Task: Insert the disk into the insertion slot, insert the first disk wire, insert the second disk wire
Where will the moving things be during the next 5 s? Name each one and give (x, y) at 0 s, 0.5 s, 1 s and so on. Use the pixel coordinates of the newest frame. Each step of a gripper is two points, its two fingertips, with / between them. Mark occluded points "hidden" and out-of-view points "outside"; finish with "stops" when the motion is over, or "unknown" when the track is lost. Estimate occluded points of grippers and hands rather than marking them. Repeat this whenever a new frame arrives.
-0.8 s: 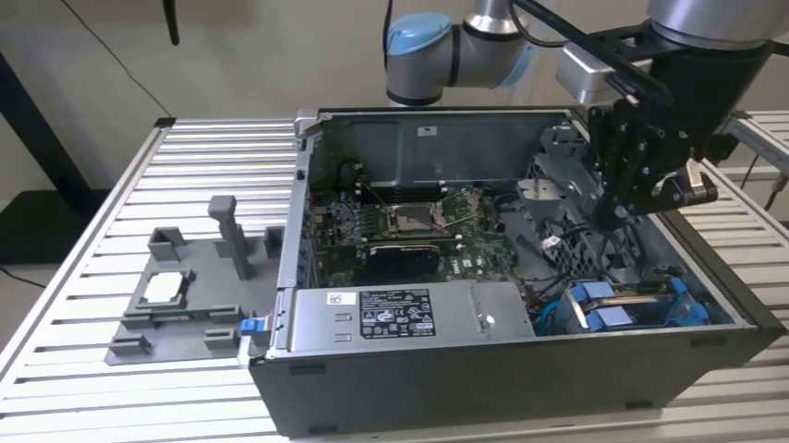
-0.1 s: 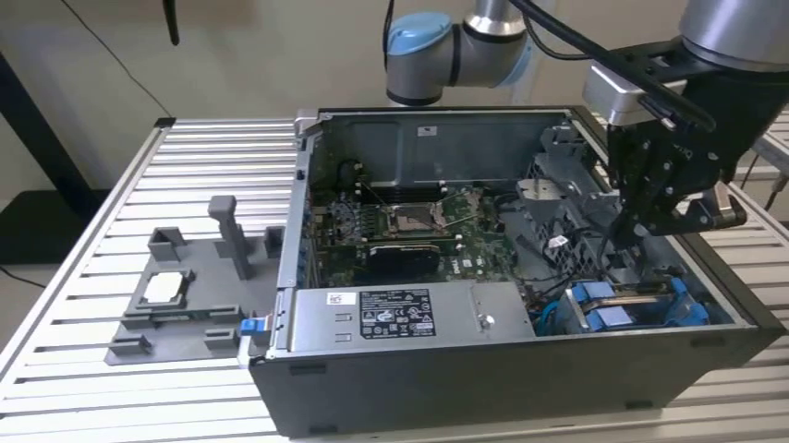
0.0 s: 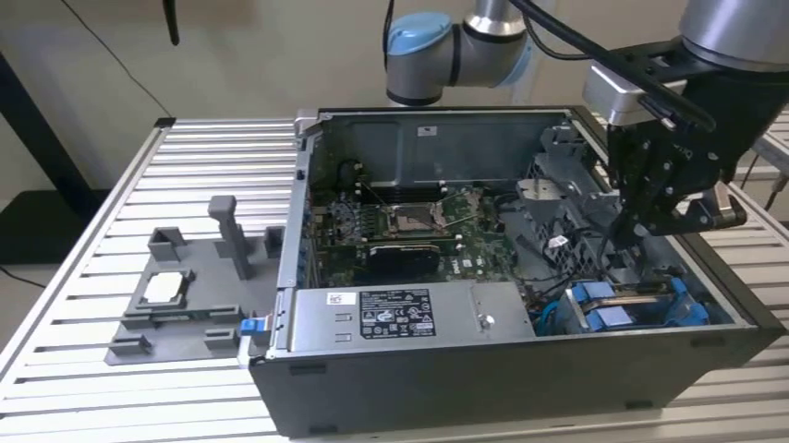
gripper: (623, 239)/(626, 244) (635, 252)/(639, 257) (642, 258)/(645, 264) (639, 259)/(643, 265) (636, 265)/(640, 270) (636, 269)/(640, 274) (636, 272)/(640, 277) (635, 273)/(639, 279) (635, 275)/(638, 280) stops

